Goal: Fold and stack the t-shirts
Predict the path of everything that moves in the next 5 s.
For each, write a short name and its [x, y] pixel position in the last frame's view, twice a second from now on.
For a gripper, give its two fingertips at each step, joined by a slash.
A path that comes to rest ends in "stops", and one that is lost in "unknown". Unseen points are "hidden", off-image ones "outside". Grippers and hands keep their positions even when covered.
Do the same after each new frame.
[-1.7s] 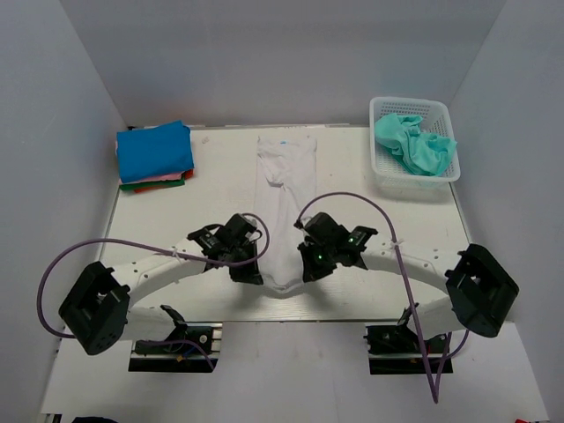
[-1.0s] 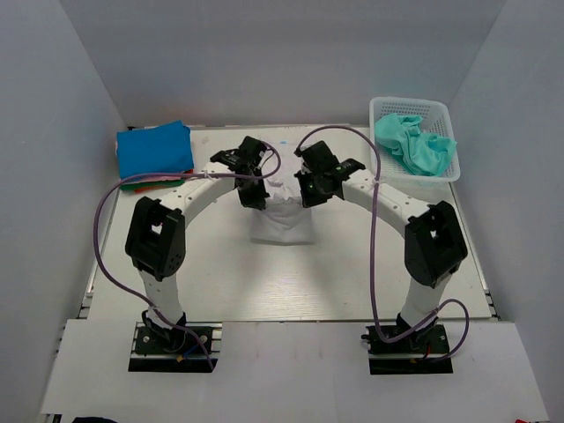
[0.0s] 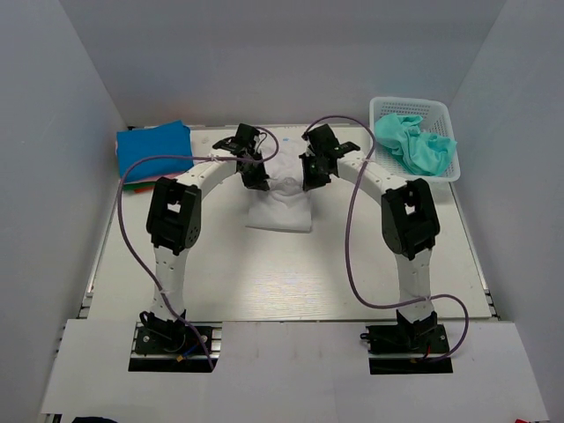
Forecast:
white t-shirt: [283, 185] [283, 185] [284, 184] [284, 185] [283, 197] [284, 209] [288, 207] [291, 204] [296, 201] [296, 201] [291, 204]
robot's left gripper: [267, 188]/[268, 188] [237, 167]/[261, 156] [242, 222]/[259, 217] [251, 225]/[255, 223] [246, 238]/[246, 238] [247, 207]/[247, 207] [258, 176]/[258, 176] [274, 168]/[274, 168] [267, 166]/[288, 160] [279, 172]/[300, 167] [277, 193]/[298, 188]
robot's right gripper: [305, 188]/[306, 188] [297, 172]/[320, 171] [300, 219]/[321, 219] [303, 227]/[310, 228] [310, 233]/[310, 233] [314, 210]/[314, 210] [321, 201]/[321, 201] [325, 203]/[325, 203] [324, 191]/[344, 199] [308, 177]/[326, 185] [304, 195]/[320, 203]

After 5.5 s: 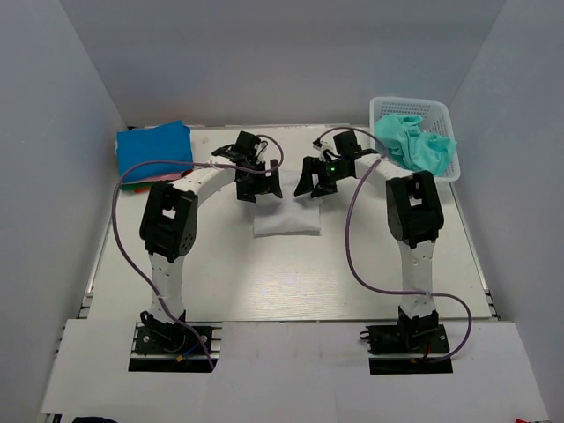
white t-shirt: [286, 204] [286, 204] [289, 203] [273, 194] [204, 166] [183, 146] [168, 139] [160, 141] [154, 141] stops
robot's left gripper: [257, 201]/[281, 196] [247, 206]/[272, 198] [268, 197]/[268, 197] [253, 178]/[253, 178] [197, 139]/[197, 139] [167, 127]/[167, 127] [148, 120]/[148, 120] [133, 126]/[133, 126] [125, 127]/[125, 127] [113, 135]/[136, 121] [189, 160]/[211, 147]
robot's right gripper: [296, 194]/[311, 195] [303, 177]/[321, 176] [312, 184]/[332, 184] [319, 190]/[340, 190] [320, 188]/[342, 188] [319, 180]/[341, 180] [317, 177]/[339, 177] [314, 168]/[335, 169] [311, 159]/[332, 160] [311, 159]/[333, 160] [320, 168]/[343, 170]

